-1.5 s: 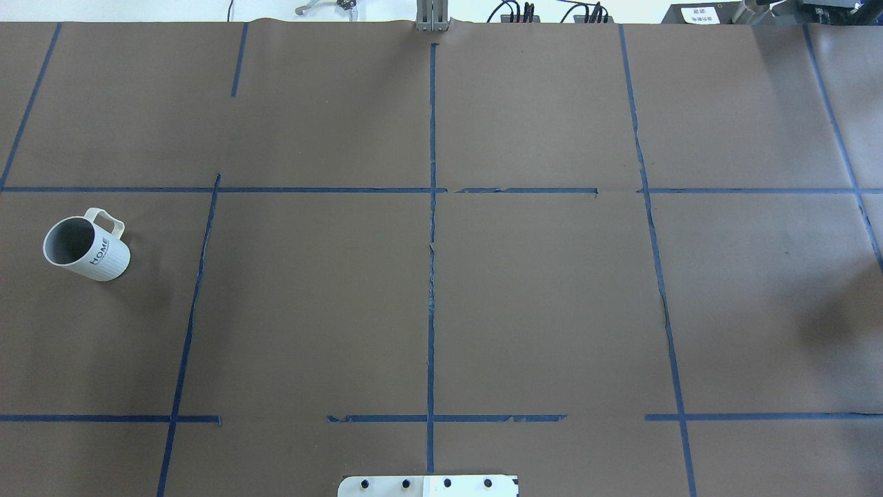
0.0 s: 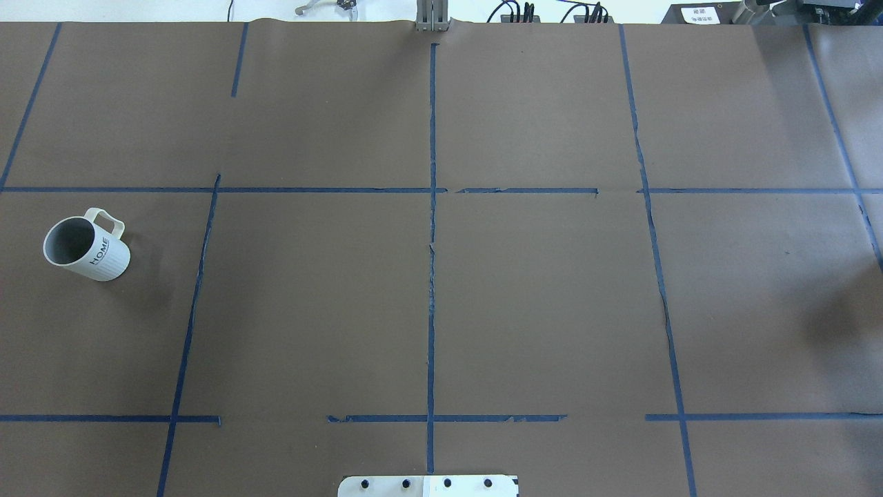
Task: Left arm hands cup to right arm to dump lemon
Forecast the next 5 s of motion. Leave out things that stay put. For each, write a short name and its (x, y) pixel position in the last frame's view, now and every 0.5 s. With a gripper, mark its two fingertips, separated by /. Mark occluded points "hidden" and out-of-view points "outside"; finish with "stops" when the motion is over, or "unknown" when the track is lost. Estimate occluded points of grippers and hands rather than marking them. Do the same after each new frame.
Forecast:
white mug: (88, 247) (88, 247) (88, 247) (88, 247) (88, 247) (88, 247) (111, 238) (165, 199) (257, 166) (307, 149) (356, 132)
robot's left gripper: outside outside outside outside/(53, 226) (19, 239)/(71, 242) (45, 255)/(76, 257) (78, 247)/(81, 247) (136, 206)/(138, 206) (226, 176)/(229, 176) (298, 166)/(300, 165) (330, 149)/(332, 147)
robot's right gripper: outside outside outside outside outside outside outside (781, 215)/(823, 217) (642, 183)/(689, 193) (558, 206)/(610, 209) (490, 255)/(548, 253)

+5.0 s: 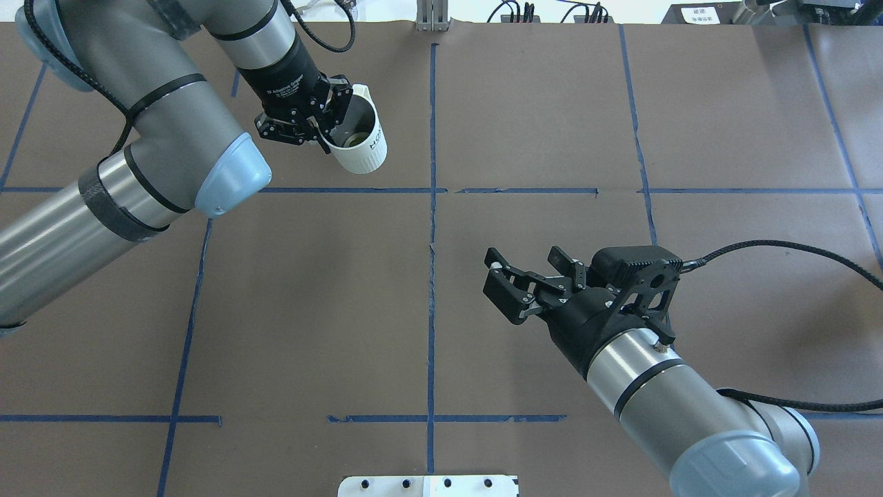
white mug: (355, 133) (375, 131) (396, 130) (416, 128) (456, 124) (477, 131) (482, 134) (486, 136) (488, 146) (491, 155) (501, 144)
lemon: (356, 144) (376, 142) (397, 141) (417, 140) (458, 136) (476, 143) (480, 146) hidden hidden hidden hidden
robot's left gripper: (329, 149)/(331, 148) (347, 147)/(349, 146) (377, 152)/(380, 151) (393, 146)/(395, 144) (431, 140)/(434, 139) (449, 150)/(452, 148) (454, 153)/(457, 151) (461, 162)/(464, 160) (466, 177)/(469, 175) (470, 186)/(475, 183) (451, 175)/(493, 145)
robot's right gripper: (491, 254)/(550, 252) (478, 270)/(540, 256) (465, 236)/(529, 216) (466, 190)/(530, 170) (458, 185)/(521, 163) (455, 181)/(519, 159) (457, 180)/(520, 158) (458, 179)/(521, 157) (458, 177)/(522, 155) (462, 177)/(518, 157) (465, 173)/(521, 153)

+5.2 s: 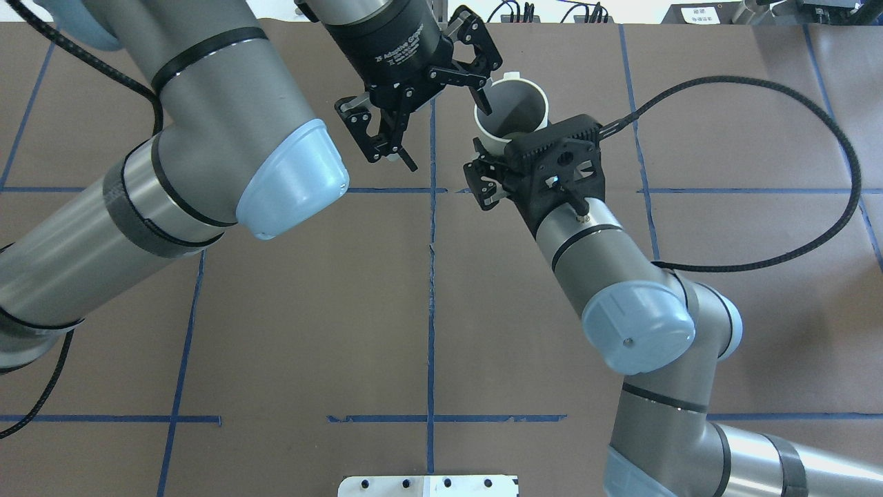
white mug: (512, 119) (564, 63) (615, 11) (647, 6) (763, 36) (844, 58) hidden hidden hidden hidden hidden
robot's left gripper: (418, 164)/(483, 116) (364, 187)/(428, 139) (337, 201)/(398, 154) (324, 199)/(384, 154) (321, 196)/(380, 152) (320, 196)/(379, 152) (318, 193)/(377, 149) (291, 182)/(352, 146) (232, 167)/(293, 139) (219, 158)/(280, 130) (218, 157)/(280, 129)
robot's right gripper: (479, 144)/(536, 123) (518, 79)/(577, 58) (577, 37)/(636, 16) (650, 33)/(707, 17) (732, 53)/(788, 50) (838, 72)/outside outside outside outside outside outside

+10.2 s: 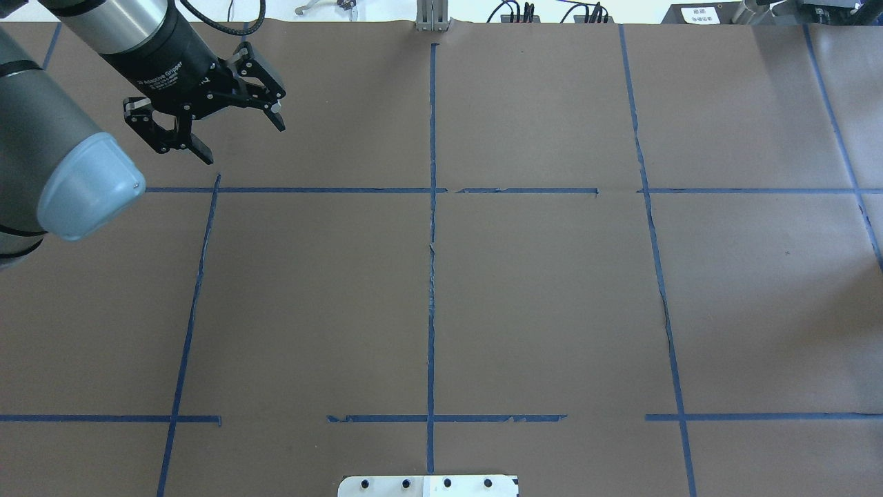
white mug: hidden hidden (872, 99) (804, 78) (706, 81) (610, 99) (545, 122) (496, 135) (480, 137) (473, 141) (470, 144)
robot's left gripper: (215, 158)/(279, 128) (215, 158)/(279, 128) (220, 153)/(284, 124) (232, 146)/(296, 116) (253, 131)/(317, 102) (295, 118)/(359, 91) (345, 98)/(412, 69) (374, 109)/(443, 83) (385, 124)/(454, 100) (398, 140)/(463, 118) (407, 149)/(462, 132)
robot's right gripper: outside outside (875, 93)/outside (768, 70)/(801, 79) (666, 91)/(713, 91) (561, 115)/(615, 111) (489, 144)/(546, 137) (460, 156)/(518, 148) (448, 159)/(506, 150) (442, 164)/(500, 155) (438, 166)/(496, 156)

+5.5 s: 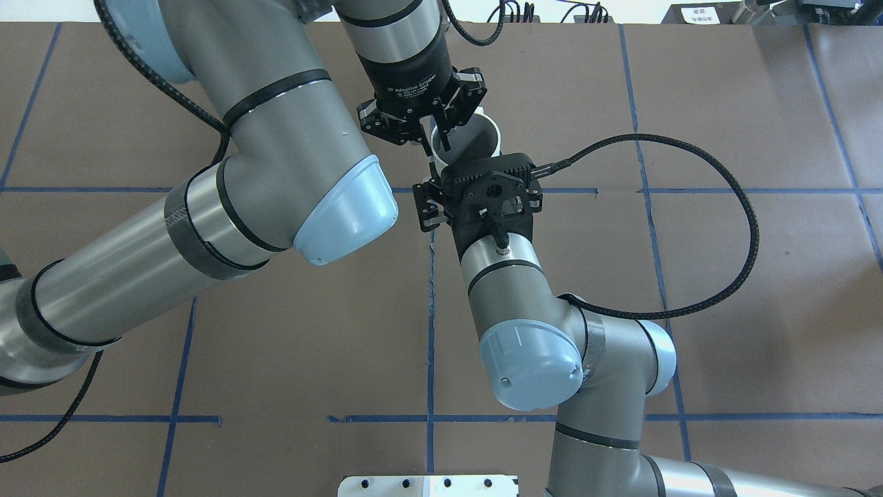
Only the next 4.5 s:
white mug: (466, 148) (466, 152) (456, 149) (373, 129) (276, 157) (187, 185) (117, 211) (94, 221) (65, 246) (69, 242)
robot's left gripper: (423, 151)/(450, 143) (430, 151)/(434, 150) (421, 144)/(425, 143) (330, 121)/(334, 119) (220, 131)/(223, 131) (147, 178)/(150, 178) (79, 199)/(82, 200) (53, 211)/(55, 211) (27, 236)/(29, 236) (28, 237)/(30, 236)
robot's right gripper: (436, 168)/(494, 158) (430, 180)/(494, 163) (432, 192)/(494, 172) (437, 184)/(499, 165) (443, 169)/(505, 150) (493, 133)/(554, 116) (568, 98)/(627, 81) (701, 94)/(758, 74) (782, 105)/(839, 86) (807, 102)/(864, 87)

